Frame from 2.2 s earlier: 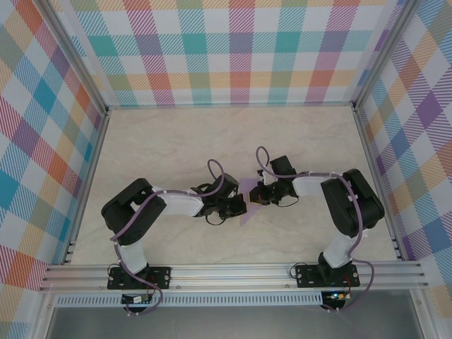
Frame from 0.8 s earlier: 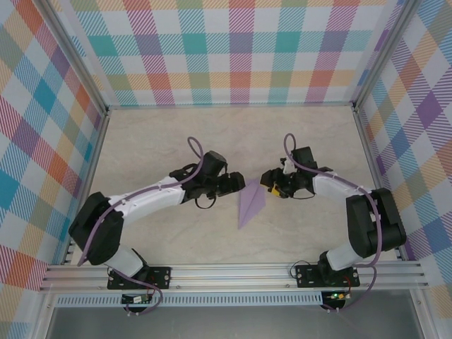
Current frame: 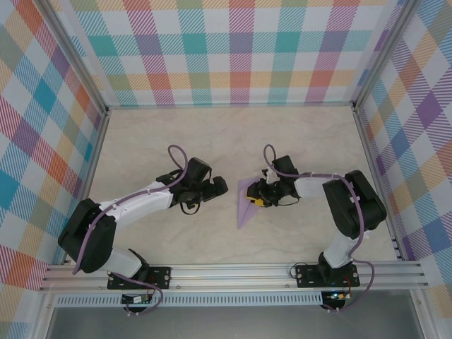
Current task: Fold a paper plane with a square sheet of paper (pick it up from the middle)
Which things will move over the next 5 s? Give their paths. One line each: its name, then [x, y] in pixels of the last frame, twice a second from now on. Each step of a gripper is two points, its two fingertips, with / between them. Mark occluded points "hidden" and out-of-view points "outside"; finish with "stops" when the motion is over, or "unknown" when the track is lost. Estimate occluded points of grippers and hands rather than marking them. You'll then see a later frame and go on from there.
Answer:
purple folded paper: [249, 199] [248, 198] [241, 178] [234, 158] [235, 162] hidden hidden hidden [203, 184] [203, 184] [210, 189]
robot's left gripper: [201, 199]/[222, 189] [201, 202]/[221, 190] [219, 195]/[234, 182] [227, 187]/[237, 172] [227, 174]/[230, 170] [219, 173]/[219, 173] [184, 177]/[184, 177] [203, 188]/[217, 190] [186, 176]/[208, 168] [166, 195]/[186, 182] [169, 198]/[189, 184]
robot's right gripper: [246, 197]/[251, 201] [242, 198]/[244, 199] [238, 177]/[238, 178] [231, 158]/[231, 159] [231, 161]/[231, 162] [234, 157]/[243, 167] [252, 165]/[271, 172] [264, 170]/[284, 177] [232, 184]/[248, 185] [199, 193]/[209, 193] [213, 204]/[221, 201]

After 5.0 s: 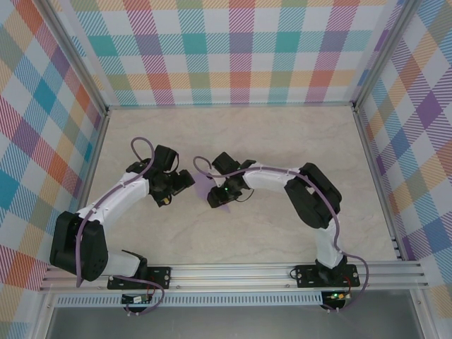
purple folded paper: [210, 189] [220, 194] stops
robot's left gripper: [169, 198]/[189, 184] [176, 203]/[194, 189] [192, 203]/[205, 192] [203, 210]/[213, 201] [209, 208]/[215, 202] [215, 203]/[219, 199] [221, 198]/[222, 196] stops
robot's right gripper: [213, 204]/[221, 200] [219, 198]/[227, 195] [223, 200]/[231, 198] [228, 199]/[235, 199] [229, 197]/[236, 199] [230, 197]/[236, 199] [228, 196]/[236, 199] [230, 192]/[242, 185] [221, 207]/[229, 193] [224, 201]/[228, 194] [225, 198]/[226, 196]

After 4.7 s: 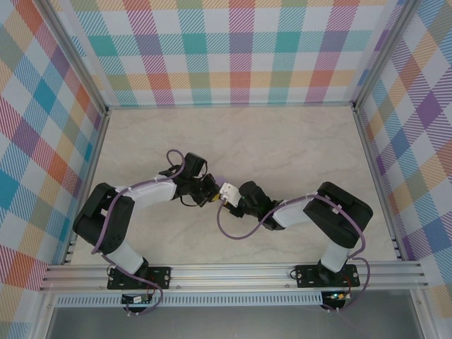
purple folded paper: [221, 196] [220, 196] [219, 197] [217, 199] [215, 201] [215, 201] [215, 202] stops
robot's left gripper: [221, 195]/[221, 195] [211, 192]/[216, 187] [199, 196]/[204, 190] [210, 200]/[213, 197] [212, 198]/[214, 196] [214, 197]/[215, 195] [214, 197]/[216, 195] [213, 200]/[215, 198] [213, 201]/[215, 200] stops
robot's right gripper: [224, 200]/[227, 194] [225, 200]/[225, 199] [220, 204]/[221, 203] [218, 208]/[220, 206] [218, 207]/[222, 205] [218, 207]/[223, 204] [219, 207]/[220, 206] stops

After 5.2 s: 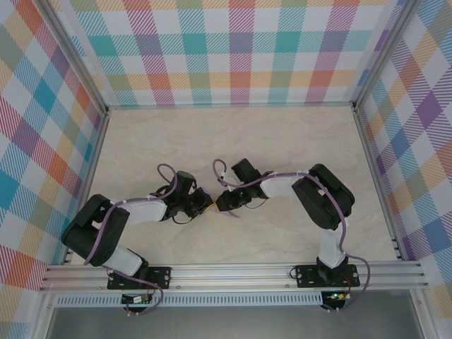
robot's right gripper: [217, 208]/[219, 208] [218, 209]/[222, 208] [220, 211]/[223, 210] [221, 205]/[226, 204] [220, 206]/[224, 205] [222, 210]/[223, 209] [225, 215]/[226, 215] [224, 208]/[228, 207] [220, 213]/[224, 212] [220, 213]/[224, 212] [221, 215]/[222, 214]

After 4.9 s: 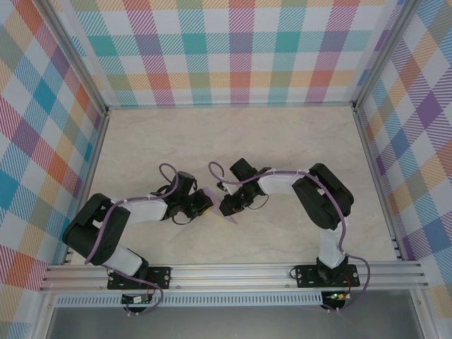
robot's right gripper: [221, 215]/[222, 214] [220, 214]/[221, 214] [220, 212]/[220, 212] [220, 213]/[222, 213] [224, 214]/[225, 214] [225, 214]/[227, 214] [231, 215]/[233, 214] [222, 213]/[222, 213] [223, 215]/[223, 215] [225, 216]/[225, 216] [233, 223]/[233, 223]

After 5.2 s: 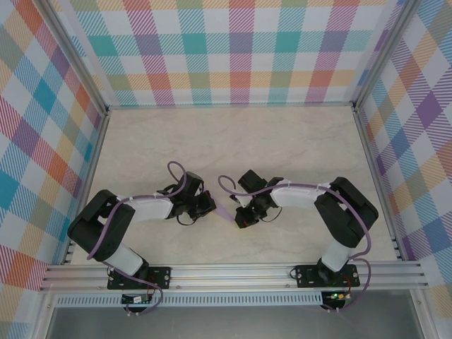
purple folded paper: [211, 203] [211, 203] [211, 203] [211, 203] [211, 203] [211, 203] [210, 202] [210, 202] [207, 196] stops
robot's left gripper: [214, 208]/[214, 208] [214, 207]/[214, 207] [217, 201]/[217, 201] [223, 201]/[223, 201] [219, 206]/[219, 206] [210, 203]/[210, 203] [189, 198]/[189, 198] [190, 190]/[190, 190] [202, 193]/[202, 193] [209, 195]/[209, 195] [207, 198]/[207, 198]
robot's right gripper: [238, 226]/[238, 226] [222, 212]/[222, 212] [223, 215]/[223, 215] [224, 215]/[224, 215] [224, 215]/[224, 215] [225, 215]/[225, 215] [225, 216]/[225, 216] [225, 215]/[225, 215] [218, 209]/[218, 209] [215, 208]/[215, 208] [217, 212]/[217, 212]

